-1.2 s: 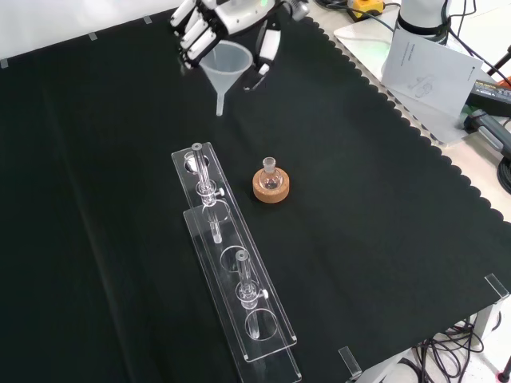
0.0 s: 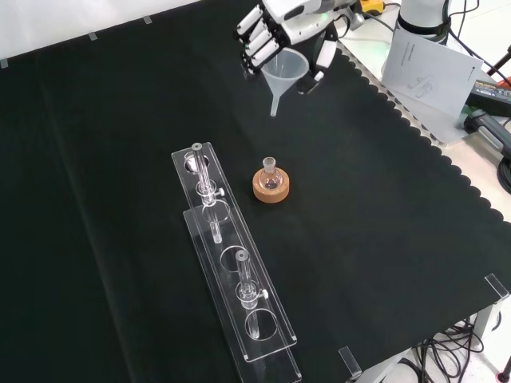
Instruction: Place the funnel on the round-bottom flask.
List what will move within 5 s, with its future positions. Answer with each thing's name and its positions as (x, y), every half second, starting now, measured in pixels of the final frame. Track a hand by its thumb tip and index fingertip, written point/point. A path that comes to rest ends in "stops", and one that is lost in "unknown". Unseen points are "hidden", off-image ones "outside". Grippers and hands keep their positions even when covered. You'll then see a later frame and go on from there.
translucent plastic funnel: (283, 74) (281, 96) (277, 109) (273, 118) (270, 127) (268, 129) (270, 134) (271, 137) (271, 139) (271, 144) (271, 146)
white five-fingered robot hand: (302, 91)/(248, 75) (299, 112)/(249, 102) (295, 124)/(246, 116) (292, 132)/(243, 124) (288, 140)/(240, 132) (287, 143)/(240, 136) (289, 147)/(242, 141) (290, 149)/(243, 144) (290, 151)/(243, 146) (290, 155)/(243, 151) (291, 158)/(242, 154)

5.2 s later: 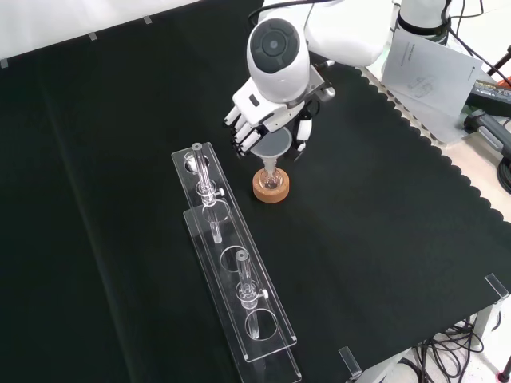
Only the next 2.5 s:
white five-fingered robot hand: (291, 159)/(242, 156) (291, 159)/(242, 156) (294, 160)/(238, 158) (298, 152)/(236, 151) (303, 144)/(233, 141) (302, 118)/(229, 114)

